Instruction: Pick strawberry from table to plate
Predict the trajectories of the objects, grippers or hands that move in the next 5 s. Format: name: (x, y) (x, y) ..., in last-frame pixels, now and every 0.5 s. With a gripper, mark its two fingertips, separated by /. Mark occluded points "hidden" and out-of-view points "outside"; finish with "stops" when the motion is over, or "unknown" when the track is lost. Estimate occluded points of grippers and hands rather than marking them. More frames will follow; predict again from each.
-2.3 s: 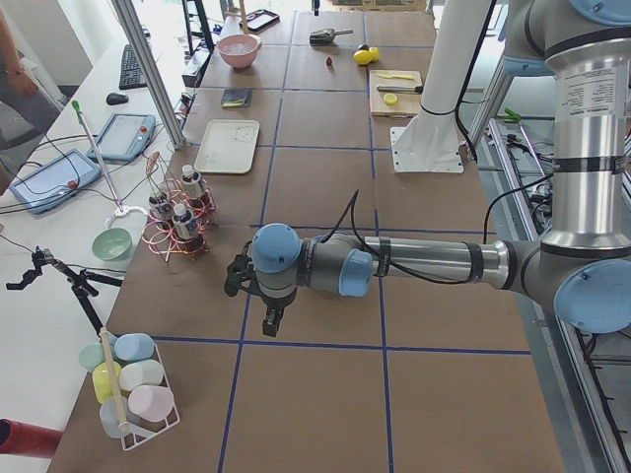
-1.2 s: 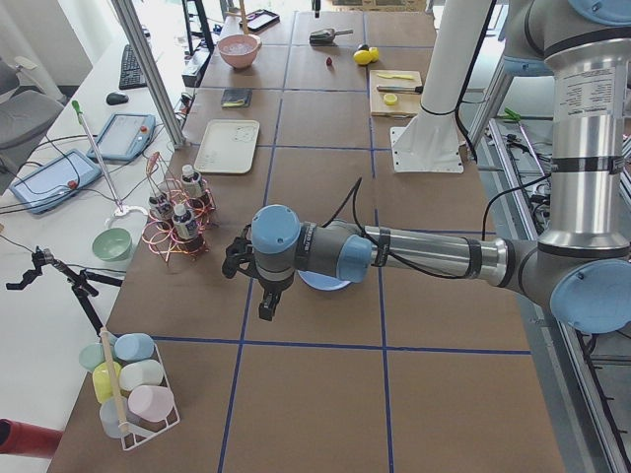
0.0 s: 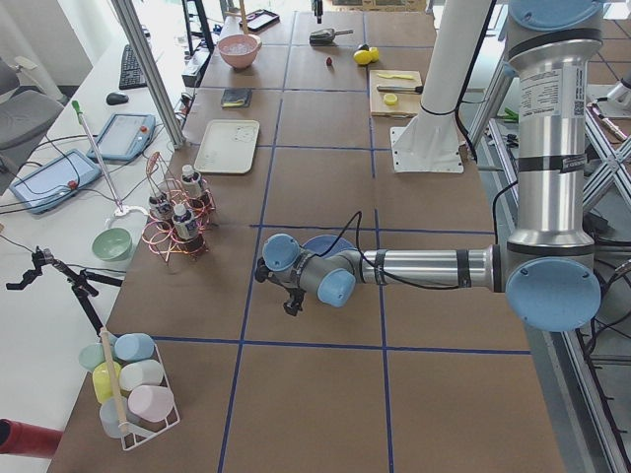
blue plate: (325, 262) (325, 262) (325, 262) (325, 262) (325, 257) (324, 236) (322, 186) (319, 137) (318, 140) stops
robot's left gripper: (300, 308)/(312, 280) (308, 306)/(321, 280) (310, 298)/(322, 275) (312, 296)/(321, 279) (316, 290)/(318, 286) (310, 259)/(310, 257) (302, 195)/(302, 194) (319, 157)/(319, 156) stops

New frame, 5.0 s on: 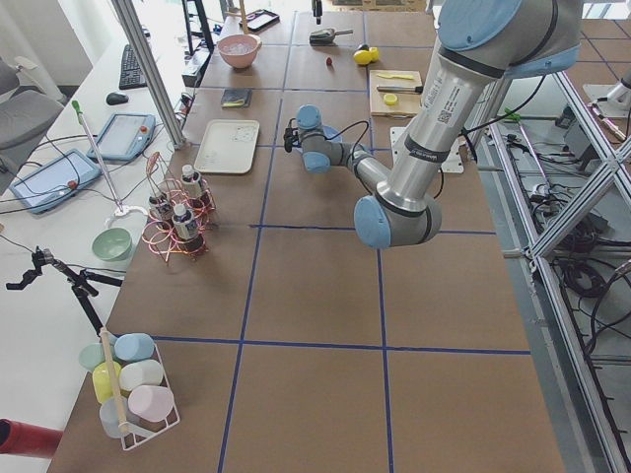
red strawberry: (329, 61) (329, 61) (329, 61) (329, 61) (329, 61) (329, 61) (329, 61) (329, 61) (329, 60) (327, 64) (322, 78)
robot's left gripper: (317, 160)/(317, 158) (313, 160)/(314, 146) (309, 152)/(310, 136) stops
robot's right gripper: (319, 23)/(316, 16) (320, 25)/(317, 19) (321, 31)/(318, 26) (321, 51)/(321, 45) (326, 61)/(326, 53) (329, 63)/(329, 54) (329, 63)/(330, 55) (329, 64)/(330, 57) (330, 63)/(330, 60) (328, 63)/(328, 60) (322, 78)/(324, 77)

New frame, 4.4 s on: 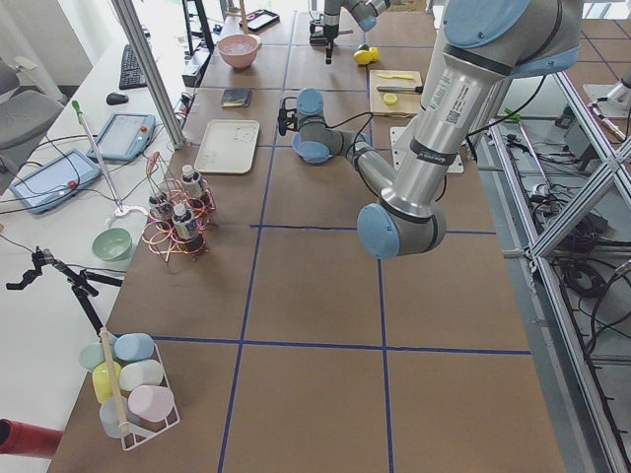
red strawberry: (328, 60) (324, 74) hidden hidden hidden hidden hidden hidden hidden hidden hidden
robot's left gripper: (308, 149)/(309, 130) (309, 150)/(310, 131) (309, 151)/(310, 132) (311, 161)/(311, 140) (313, 170)/(313, 149) (312, 170)/(313, 149) (313, 170)/(313, 149) (312, 171)/(312, 150) (312, 171)/(312, 150) (307, 182)/(309, 161) (290, 228)/(300, 208)
robot's right gripper: (329, 63)/(329, 60) (323, 73)/(324, 71) (323, 100)/(325, 99) (326, 127)/(329, 124) (318, 142)/(322, 139) (314, 145)/(318, 142) (315, 145)/(318, 142) (316, 146)/(319, 142) (313, 145)/(323, 135) (317, 111)/(326, 103) (314, 65)/(320, 57)

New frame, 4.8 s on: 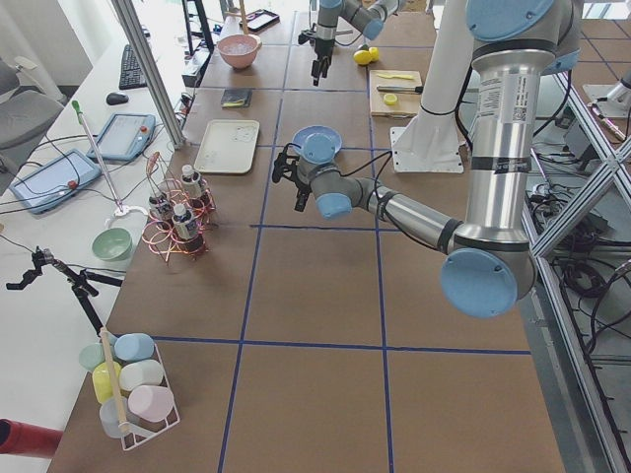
robot's left gripper: (298, 210)/(304, 190) (280, 256)/(294, 235) (274, 288)/(288, 265) (276, 299)/(289, 271) (280, 301)/(293, 270) (279, 295)/(293, 265) (278, 295)/(292, 265) (282, 308)/(294, 276) (291, 319)/(299, 286) (284, 317)/(291, 282) (283, 326)/(292, 291)
robot's right gripper: (316, 83)/(324, 75) (313, 36)/(315, 28) (317, 8)/outside (324, 4)/outside (325, 4)/outside (324, 4)/outside (323, 4)/outside (324, 5)/outside (322, 7)/(321, 0) stops

